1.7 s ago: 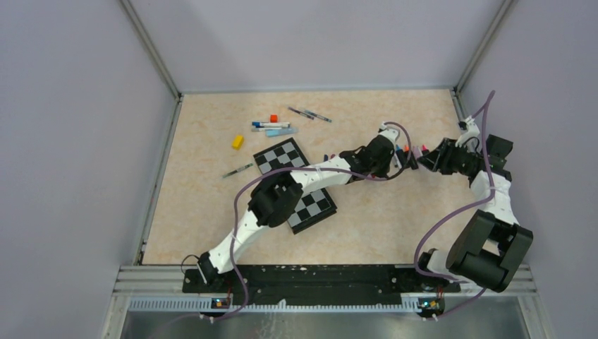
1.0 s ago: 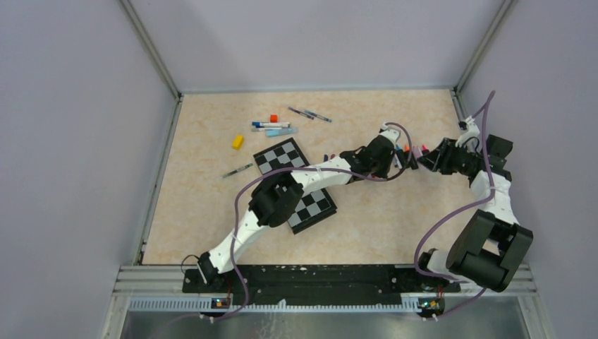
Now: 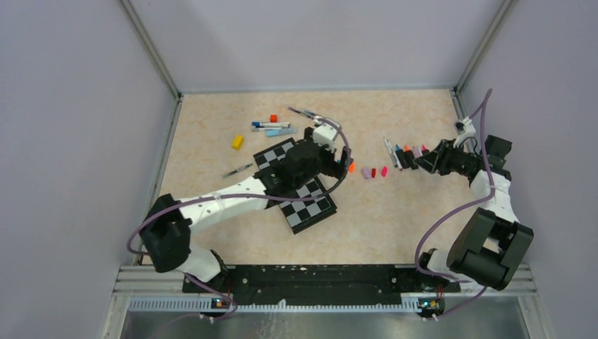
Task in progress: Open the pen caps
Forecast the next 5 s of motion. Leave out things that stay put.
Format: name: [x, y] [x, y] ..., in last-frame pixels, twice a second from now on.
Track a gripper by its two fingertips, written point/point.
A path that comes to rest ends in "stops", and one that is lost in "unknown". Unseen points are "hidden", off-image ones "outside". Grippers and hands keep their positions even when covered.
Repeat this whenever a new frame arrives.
thin green pen: [237, 170] hidden [237, 170] [237, 170] [237, 170] [237, 171] [237, 174] [233, 180] [232, 184] [235, 185] [263, 182]
robot's left gripper: [328, 146]/[351, 158] [258, 160]/[280, 156] [243, 168]/[259, 152] [234, 179]/[242, 163] [236, 177]/[242, 165] [236, 175]/[240, 168] [233, 175]/[234, 174] [228, 182]/[230, 180] [230, 183]/[231, 183] [232, 188]/[232, 188] [253, 172]/[253, 172]

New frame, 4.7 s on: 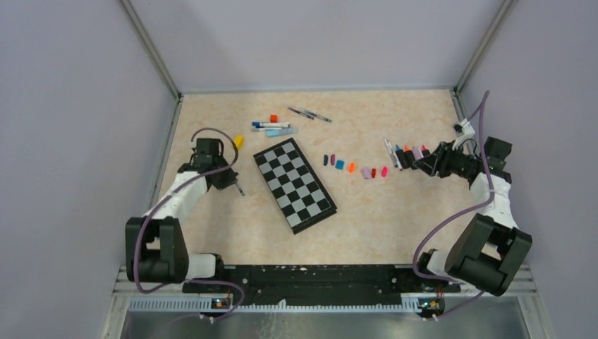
thin green pen: [237, 184] [285, 180] [326, 180] [352, 183] [352, 179] [352, 181] [352, 183] [351, 190] stops
clear pen cap: hidden hidden [330, 169] [357, 171] [357, 164] [357, 166] [356, 169] [356, 176] stops
robot's left gripper: [236, 180]/[236, 180] [275, 168]/[275, 168] [333, 184]/[333, 184] [352, 182]/[352, 182] [354, 180]/[354, 180] [354, 180]/[354, 180] [345, 176]/[362, 189] [343, 181]/[351, 197] [358, 198]/[358, 198] stops
robot's right gripper: [415, 162]/[421, 161] [401, 173]/[406, 167] [383, 183]/[383, 164] [374, 168]/[379, 160] [360, 164]/[365, 160] [353, 164]/[355, 163] [352, 163]/[352, 162] [353, 174]/[353, 174] stops

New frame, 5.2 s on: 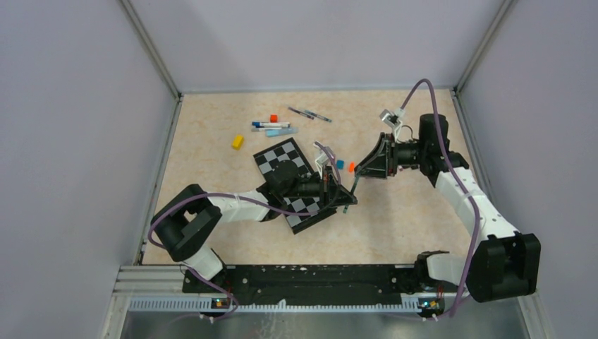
thin green pen: [351, 193] [351, 193] [347, 203] [331, 199] [322, 188] [311, 182] [308, 182] [316, 184] [327, 185] [342, 184] [350, 183]
clear pen cap: [357, 177] [357, 177] hidden hidden hidden hidden hidden hidden [339, 204] stops
robot's left gripper: [358, 201]/[358, 201] [357, 200]/[357, 200] [353, 208]/[353, 208] [337, 204]/[337, 204] [327, 193]/[327, 193] [317, 185]/[317, 185] [315, 187]/[315, 187] [319, 191]/[319, 191] [332, 193]/[332, 193] [351, 189]/[351, 189] [357, 186]/[357, 186]
robot's right gripper: [354, 173]/[354, 170] [352, 174]/[352, 173] [349, 116]/[349, 116] [396, 138]/[397, 138] [402, 172]/[402, 172] [359, 193]/[359, 193] [340, 203]/[343, 201] [342, 198]/[347, 193] [354, 184]/[357, 171] [349, 180]/[350, 173] [345, 178]/[345, 176]

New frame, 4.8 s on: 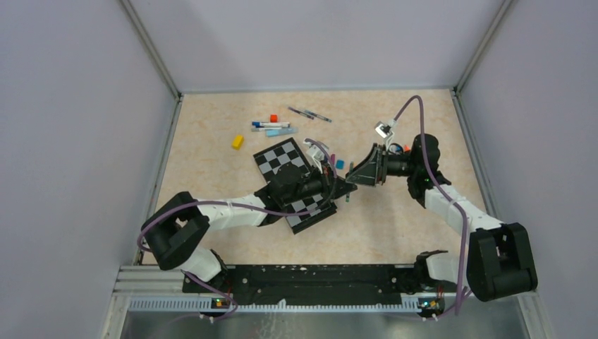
thin green pen: [349, 183] [350, 183] [352, 186] [374, 187] [406, 196] stops
robot's left gripper: [357, 186]/[357, 186] [357, 187]/[357, 187] [358, 185]/[359, 187] [329, 175]/[344, 190] [294, 168]/[313, 181] [281, 166]/[303, 176] [276, 167]/[299, 176] [264, 152]/[287, 153] [254, 136]/[271, 126] [259, 125]/[265, 116] [262, 128]/[266, 122]
robot's right gripper: [345, 179]/[345, 175] [345, 177]/[344, 174] [346, 174]/[346, 174] [363, 175]/[363, 175] [402, 189]/[403, 188] [404, 190]/[406, 190] [402, 189]/[407, 188] [406, 181]/[414, 180] stops

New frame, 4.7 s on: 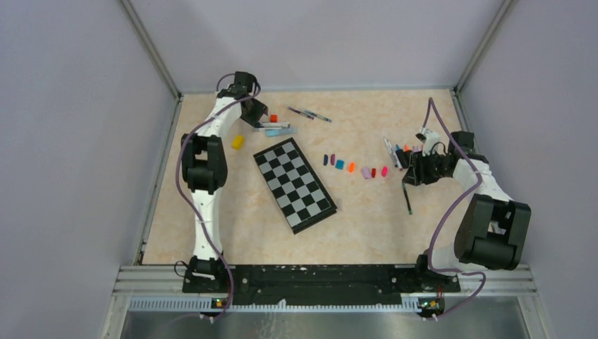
black and grey chessboard: [294, 185] [294, 185] [294, 185] [294, 185] [294, 185] [294, 185] [294, 185] [294, 186] [286, 196] [276, 205] [275, 207]
white marker with blue cap: [270, 124] [270, 124] [270, 125] [268, 129] [264, 133] [260, 136] hidden [260, 136] [260, 136] hidden [260, 136]
white marker with grey cap: [266, 129] [266, 129] [266, 130] [264, 132] [261, 135] [257, 138] hidden hidden hidden hidden [257, 139]
robot's left gripper: [261, 124]/[265, 116] [264, 129]/[267, 123] [265, 132]/[269, 125] [259, 136]/[263, 130] [247, 141]/[253, 132] [262, 130]/[271, 123] [314, 143]/[316, 142] [311, 152]/[312, 151] [295, 161]/[297, 161] [264, 168]/[266, 167] [277, 127]/[290, 127]

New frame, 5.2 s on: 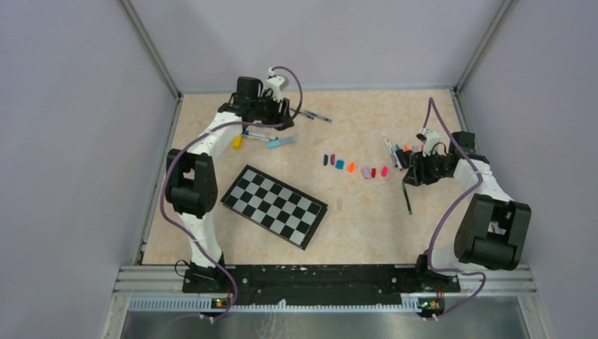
light blue highlighter: [283, 141] [283, 141] [283, 141] [283, 141] [283, 141] [283, 143] [285, 147] [297, 156] [313, 167] [329, 179] [346, 192]
robot's left gripper: [284, 119]/[294, 124] [287, 124]/[295, 133] [287, 130]/[294, 141] [284, 132]/[290, 141] [284, 138]/[289, 146] [286, 142]/[288, 146] [291, 147]/[293, 151] [290, 155]/[293, 158] [304, 154]/[307, 157] [337, 169]/[338, 171] [355, 185]/[355, 187]
robot's right gripper: [404, 180]/[412, 178] [404, 181]/[412, 178] [404, 182]/[412, 179] [404, 182]/[412, 179] [404, 182]/[412, 179] [404, 182]/[412, 179] [403, 182]/[411, 180] [402, 181]/[410, 179] [393, 178]/[400, 172] [378, 198]/[376, 174] [367, 195]/[360, 173]

